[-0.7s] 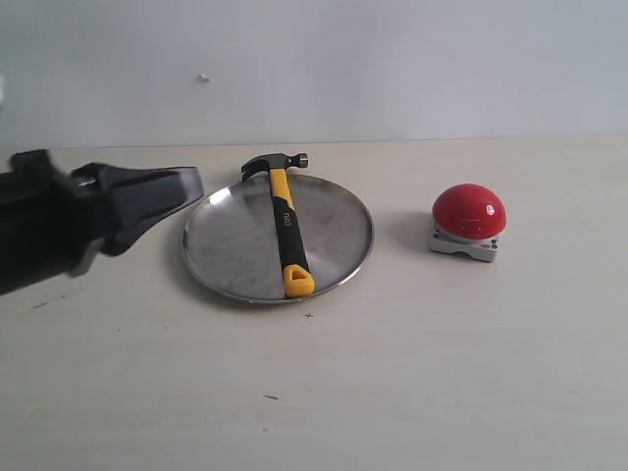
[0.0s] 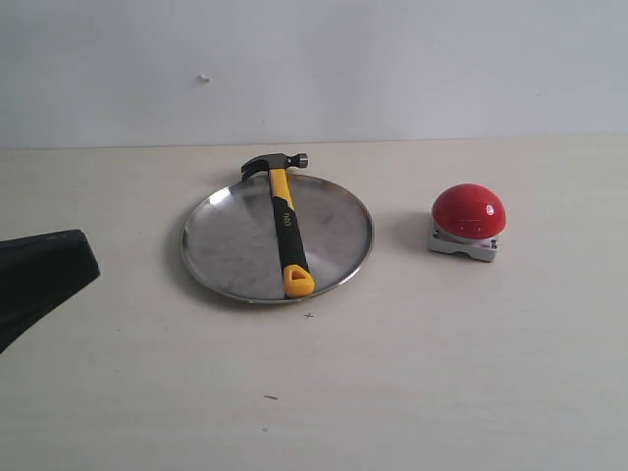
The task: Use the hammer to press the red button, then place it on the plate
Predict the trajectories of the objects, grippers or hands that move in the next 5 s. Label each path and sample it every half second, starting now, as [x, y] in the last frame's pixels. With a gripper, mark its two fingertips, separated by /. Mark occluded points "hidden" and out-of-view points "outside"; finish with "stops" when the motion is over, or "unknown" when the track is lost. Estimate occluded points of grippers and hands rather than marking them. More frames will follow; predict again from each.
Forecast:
robot's left gripper: [92, 251]/[93, 252] [93, 252]/[94, 253] outside outside outside outside outside stops

